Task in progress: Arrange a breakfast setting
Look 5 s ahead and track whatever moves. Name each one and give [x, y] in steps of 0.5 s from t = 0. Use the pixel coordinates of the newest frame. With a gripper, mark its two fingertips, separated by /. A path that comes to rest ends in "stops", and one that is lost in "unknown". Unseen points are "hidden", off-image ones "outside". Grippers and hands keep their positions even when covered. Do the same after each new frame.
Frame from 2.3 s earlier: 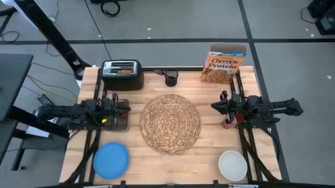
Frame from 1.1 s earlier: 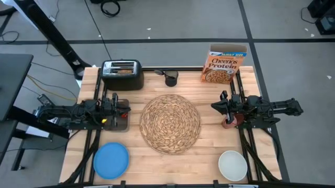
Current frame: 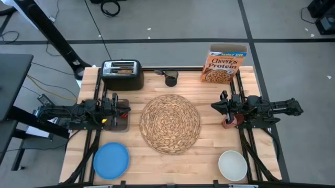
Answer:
white bowl: [232, 166] [232, 166] [232, 166] [232, 166] [232, 166] [232, 166] [231, 165] [198, 140] [176, 122] [175, 119] [174, 117]
robot's right gripper: [210, 105]/[210, 104] [211, 103]/[211, 102] [220, 92]/[220, 91] [213, 126]/[213, 125] [229, 150]/[226, 145] [227, 159]/[222, 152] [223, 157]/[222, 155] [194, 126]/[194, 126] [178, 113]/[178, 113] [181, 110]/[181, 109] [180, 111]/[182, 109]

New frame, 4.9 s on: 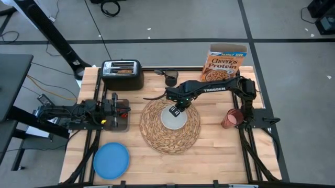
blue plate: [111, 161] [111, 161] [111, 161] [111, 161] [111, 161] [111, 161] [111, 160] [111, 158] [116, 157] [138, 148] [152, 137]
robot's left gripper: [131, 109]/[131, 110] [127, 104]/[127, 105] [122, 104]/[122, 104] [133, 150]/[133, 150] [127, 182]/[128, 182] [121, 177]/[124, 179] [121, 169]/[126, 174] [122, 169]/[124, 171] [121, 181]/[121, 181] [132, 164]/[132, 165] [143, 149]/[143, 150]
robot's right gripper: [180, 111]/[182, 109] [178, 106]/[182, 101] [175, 120]/[178, 113] [185, 124]/[186, 116] [206, 131]/[205, 122] [214, 137]/[213, 128] [216, 136]/[215, 127] [213, 134]/[213, 125] [214, 126]/[213, 117] [208, 127]/[207, 118] [206, 146]/[206, 137]

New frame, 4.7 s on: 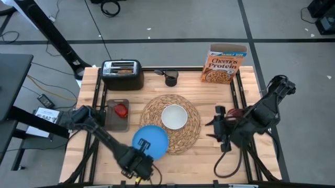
blue plate: [150, 143] [154, 133] stops
robot's left gripper: [140, 158]/[140, 158] [144, 146]/[143, 147] [144, 148]/[141, 153] [138, 126]/[139, 133] [129, 100]/[129, 108] [126, 76]/[128, 84] [125, 65]/[129, 71] stops
robot's right gripper: [206, 135]/[205, 127] [206, 148]/[206, 139] [201, 131]/[202, 121] [186, 107]/[189, 98] [160, 89]/[164, 81] [154, 81]/[157, 74] [156, 77]/[160, 71] [156, 75]/[159, 69] [157, 73]/[161, 68] [158, 72]/[160, 69] [161, 68]/[161, 67]

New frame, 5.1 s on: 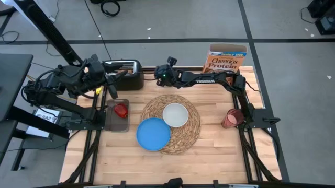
black spoon: hidden hidden hidden [200, 121] [196, 123] [193, 125] stops
robot's left gripper: [125, 65]/[128, 71] [125, 70]/[128, 76] [124, 81]/[125, 89] [130, 96]/[130, 104] [130, 96]/[130, 104] [128, 94]/[128, 102] [128, 97]/[127, 105] [127, 99]/[126, 108] [127, 99]/[126, 108] [129, 101]/[128, 109] [146, 97]/[147, 105]
robot's right gripper: [161, 66]/[161, 66] [165, 54]/[165, 54] [188, 77]/[188, 77] [197, 110]/[198, 110] [192, 113]/[192, 113] [192, 111]/[195, 111] [182, 105]/[185, 103] [180, 108]/[182, 105] [180, 105]/[183, 102] [184, 84]/[187, 80] [216, 55]/[221, 47]

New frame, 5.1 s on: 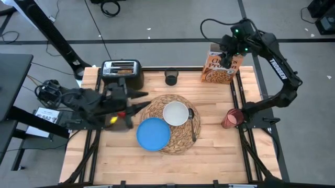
orange Cheerios cereal box: [223, 64] [223, 64] [223, 66] [218, 68] [211, 72] [206, 80] [203, 82] [201, 80] [198, 77] [181, 50] [159, 36]
robot's left gripper: [150, 93]/[152, 101] [167, 84]/[172, 96] [170, 84]/[176, 96] [172, 82]/[178, 92] [180, 81]/[185, 90] [184, 83]/[190, 92] [187, 84]/[191, 93] [187, 85]/[190, 94] [185, 80]/[188, 87] [164, 58]/[168, 65] [154, 52]/[156, 61]
robot's right gripper: [217, 56]/[221, 48] [213, 58]/[214, 52] [213, 58]/[213, 57] [215, 60]/[215, 60] [210, 66]/[210, 66] [207, 75]/[207, 75] [202, 75]/[202, 75] [198, 74]/[198, 74] [198, 67]/[197, 61] [235, 46]/[239, 29] [195, 79]/[196, 64]

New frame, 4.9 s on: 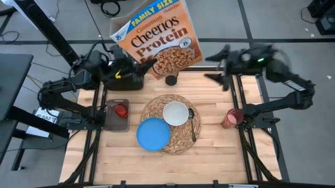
orange Cheerios cereal box: [159, 36] [159, 36] [168, 38] [171, 37] [182, 34] [204, 23] [217, 16] [213, 22] [196, 28] [195, 36] [197, 45]
robot's left gripper: [154, 51]/[156, 59] [158, 51]/[160, 60] [163, 53]/[166, 62] [170, 55]/[172, 64] [171, 54]/[173, 63] [158, 51]/[160, 65] [158, 57]/[161, 70] [159, 57]/[161, 70] [159, 58]/[162, 71] [159, 58]/[162, 71] [160, 69]/[164, 80]
robot's right gripper: [203, 75]/[204, 60] [189, 73]/[185, 58] [194, 63]/[190, 49] [197, 63]/[192, 48] [199, 59]/[195, 47] [220, 47]/[218, 34] [232, 44]/[229, 30] [227, 48]/[227, 33] [228, 48]/[227, 35] [223, 50]/[222, 37] [225, 59]/[223, 46]

